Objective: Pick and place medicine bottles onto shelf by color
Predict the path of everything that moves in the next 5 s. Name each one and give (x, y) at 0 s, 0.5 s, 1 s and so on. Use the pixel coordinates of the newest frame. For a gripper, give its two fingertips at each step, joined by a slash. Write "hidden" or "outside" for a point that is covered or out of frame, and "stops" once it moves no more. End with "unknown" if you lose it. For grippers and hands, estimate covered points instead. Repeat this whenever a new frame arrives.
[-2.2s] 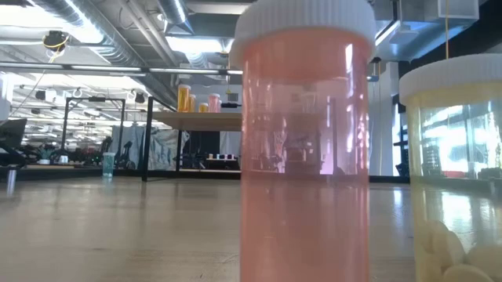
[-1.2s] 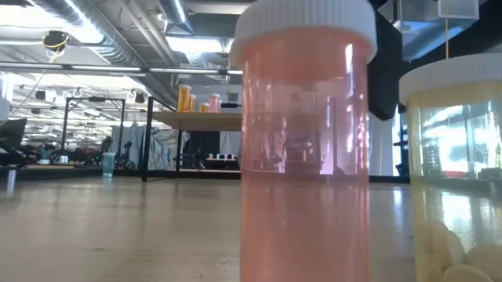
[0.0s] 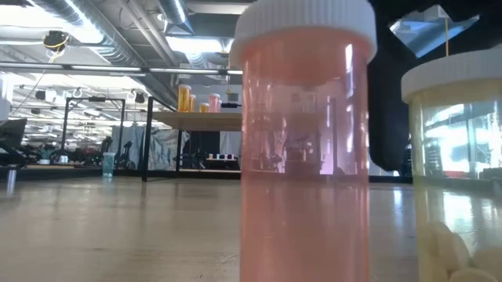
yellow pill bottle: (459, 171) (456, 166) (357, 163) hidden (231, 6) hidden hidden hidden hidden hidden hidden
robot's left gripper: outside outside outside outside outside outside (135, 4)/outside (137, 8)/outside stops
robot's right gripper: outside/(373, 160) (500, 130)/(397, 154) (350, 114)/(314, 133) outside outside (248, 56)/(255, 62) (255, 90)/(262, 94) (254, 95)/(260, 98) (252, 99)/(259, 102) (248, 97)/(257, 101) (248, 86)/(259, 92)

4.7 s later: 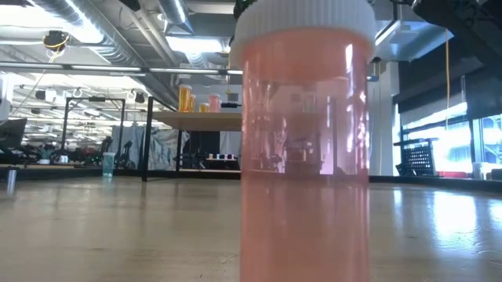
pink pill bottle: (304, 143) (304, 143) (304, 143) (304, 143) (304, 143) (304, 143) (304, 143) (304, 143) (304, 143) (296, 144) (270, 135)
robot's left gripper: (139, 7)/outside (135, 10)/outside (117, 17)/outside (110, 17)/(104, 0) (103, 12)/outside outside outside outside stops
robot's right gripper: (247, 97)/(258, 102) (254, 78)/(265, 83) (272, 13)/(276, 22) outside outside outside outside outside/(235, 14) (360, 23)/(221, 101) (280, 29)/(173, 109) (224, 65)/(181, 110)

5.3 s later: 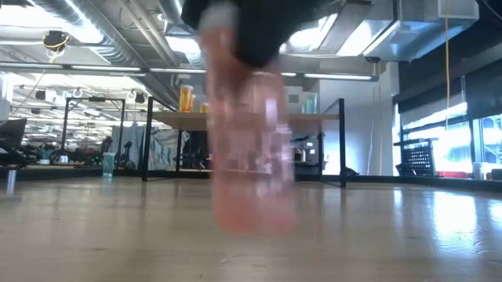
pink pill bottle: (247, 120) (198, 52) (196, 55) (204, 70) (211, 83) (218, 96) (218, 98) (217, 99) stops
robot's left gripper: outside outside outside (122, 2)/outside (127, 11)/outside (128, 11)/outside (126, 11)/outside (126, 11)/outside (129, 10)/outside stops
robot's right gripper: (202, 29)/(190, 68) (171, 2)/(177, 25) (189, 41)/(196, 52) (205, 60)/(211, 67) (212, 74)/(219, 79) (214, 88)/(220, 92) (215, 94)/(221, 97) (215, 94)/(221, 98) (212, 94)/(220, 99) (212, 90)/(220, 95) (226, 51)/(233, 57)

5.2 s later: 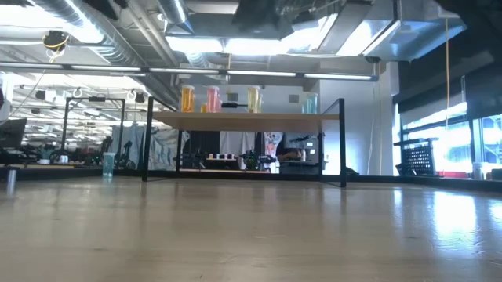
robot's left gripper: (117, 24)/(125, 13) (98, 50)/(117, 47) (104, 82)/(124, 82) (105, 106)/(120, 108) (112, 123)/(125, 128) (117, 136)/(127, 138) (118, 138)/(129, 139) (112, 147)/(125, 151) (110, 152)/(123, 157) stops
robot's right gripper: (235, 16)/(240, 25) outside outside outside outside outside stops

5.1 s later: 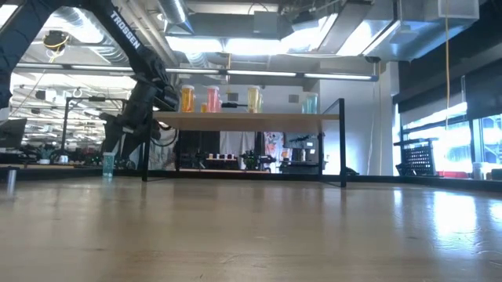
teal pill bottle: (108, 164) (108, 164) (108, 164) (108, 164) (108, 164) (109, 158) (116, 136) (118, 97) (129, 69) (143, 47) (155, 33)
robot's left gripper: (110, 154)/(123, 159) (110, 155)/(120, 158) (105, 156)/(112, 160) (106, 156)/(112, 160) (107, 157)/(110, 159) (106, 152)/(109, 153) (111, 125)/(114, 127) (117, 87)/(121, 88) (126, 57)/(130, 56) (139, 41)/(143, 38) (151, 23)/(153, 17)

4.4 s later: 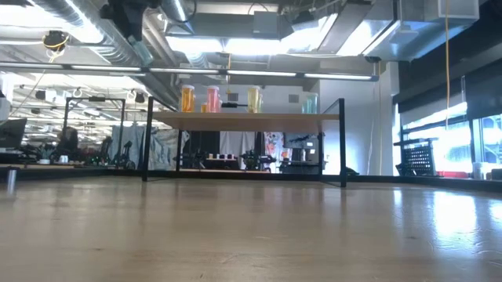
teal pill bottle: (140, 50) (155, 33) hidden hidden hidden hidden hidden hidden hidden hidden hidden
robot's left gripper: (137, 44)/(141, 40) (150, 28)/(153, 22) outside outside outside outside outside outside outside stops

